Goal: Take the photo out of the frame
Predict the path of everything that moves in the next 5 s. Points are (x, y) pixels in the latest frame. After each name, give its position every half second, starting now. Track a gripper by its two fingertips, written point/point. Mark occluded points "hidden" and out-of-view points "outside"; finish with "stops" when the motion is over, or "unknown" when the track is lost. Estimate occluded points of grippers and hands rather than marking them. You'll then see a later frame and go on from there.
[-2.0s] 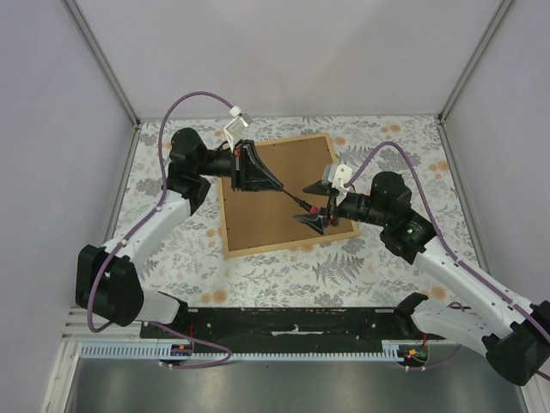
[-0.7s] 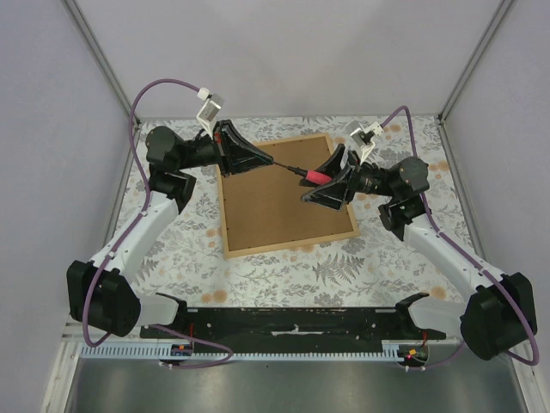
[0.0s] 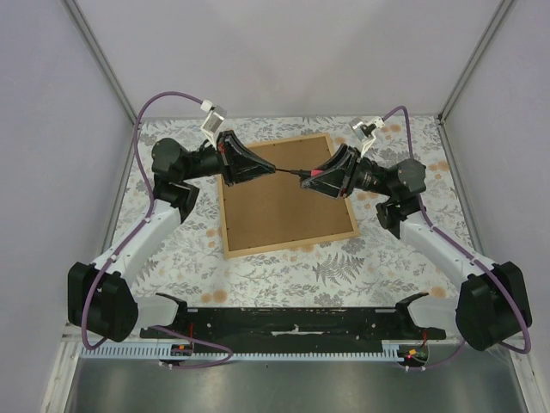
red-handled screwdriver: (304, 173) (305, 173) (305, 173) (304, 173) (303, 175) (304, 178) (304, 181) (306, 183) (307, 185) stops
robot's left gripper: (275, 167)/(275, 167) (275, 167)/(275, 167) (275, 166)/(275, 166) (276, 169)/(276, 169) (267, 156)/(270, 168) (238, 141)/(248, 157) (258, 167)/(268, 188) (277, 175)/(286, 197) (285, 184)/(286, 189) (287, 193)/(287, 193) (289, 196)/(289, 196)

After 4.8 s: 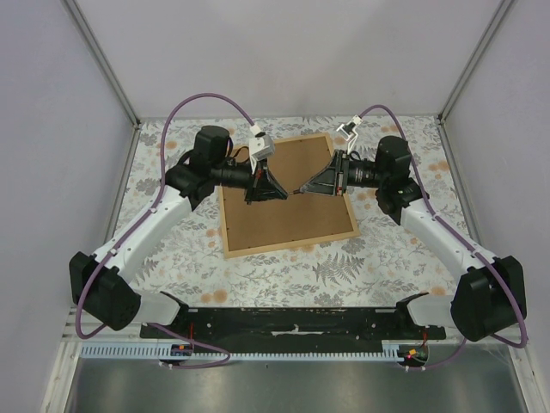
red-handled screwdriver: (308, 188) (308, 187) (307, 189) (302, 196) (288, 206) (286, 202) (266, 215) (254, 216) (249, 219) stops
robot's left gripper: (287, 196)/(287, 196) (287, 198)/(287, 198) (285, 197)/(285, 197) (286, 202)/(286, 202) (275, 180)/(276, 188) (223, 173)/(234, 181) (218, 204)/(229, 210) (216, 210)/(225, 214) (215, 214)/(224, 217) (219, 217)/(227, 220) (220, 218)/(228, 220)
robot's right gripper: (301, 189)/(302, 187) (302, 203)/(298, 188) (298, 205)/(297, 188) (297, 201)/(296, 194) (291, 208)/(290, 201) (287, 200)/(288, 197) (266, 214)/(269, 211) (253, 212)/(256, 210) (249, 220)/(252, 218) stops

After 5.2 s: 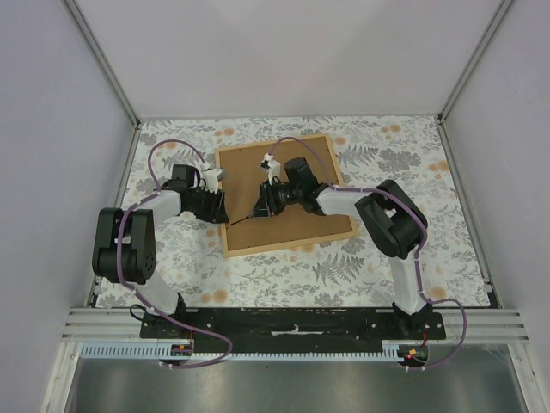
red-handled screwdriver: (249, 217) (249, 220) (251, 219) (252, 218) (249, 220) (244, 219) (238, 218) (233, 216) (259, 211) (285, 208) (288, 211)
robot's right gripper: (250, 216)/(253, 214) (250, 221)/(252, 219) (254, 218)/(257, 216) (254, 219)/(256, 217) (253, 221)/(255, 219) (251, 222)/(253, 220) (249, 220)/(251, 219) (236, 218)/(240, 216) (236, 219)/(240, 216) (288, 211)/(292, 208) (288, 210)/(292, 207)

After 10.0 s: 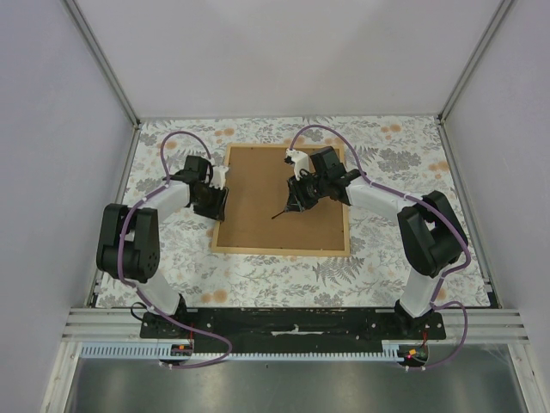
red-handled screwdriver: (287, 210) (287, 210) (287, 210) (287, 210) (286, 210) (286, 210) (286, 206) (280, 196) (264, 192) (251, 188) (250, 188)
robot's left gripper: (214, 217)/(223, 219) (214, 218)/(224, 221) (215, 219)/(223, 221) (216, 221)/(221, 222) (217, 221)/(219, 221) (218, 221)/(220, 221) (234, 225)/(234, 225) (226, 201)/(232, 202) (218, 204)/(234, 205) (221, 203)/(232, 203) (226, 204)/(230, 204)
robot's right gripper: (287, 210)/(290, 207) (287, 210)/(290, 207) (287, 210)/(290, 207) (287, 210)/(290, 207) (287, 210)/(290, 207) (286, 210)/(290, 207) (289, 211)/(292, 208) (276, 184)/(279, 181) (256, 191)/(259, 189) (251, 186)/(255, 185) (251, 187)/(254, 185)

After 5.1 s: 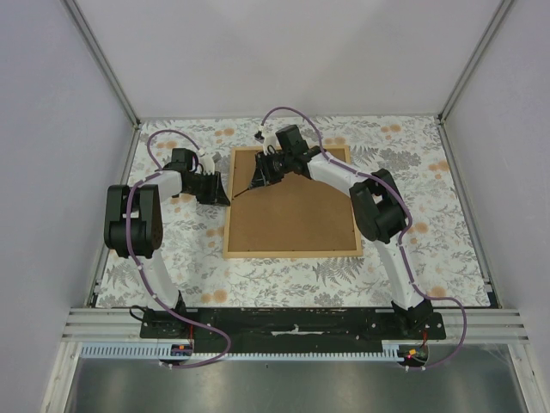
red-handled screwdriver: (250, 188) (250, 189) (250, 190) (250, 190) (250, 190) (242, 183) (242, 195) (258, 199) (275, 203) (282, 205) (282, 205)
robot's right gripper: (251, 188)/(254, 186) (251, 189)/(255, 188) (252, 192)/(256, 191) (253, 191)/(256, 191) (251, 190)/(255, 189) (235, 180)/(238, 178) (235, 190)/(239, 187) (275, 201)/(279, 198) stops

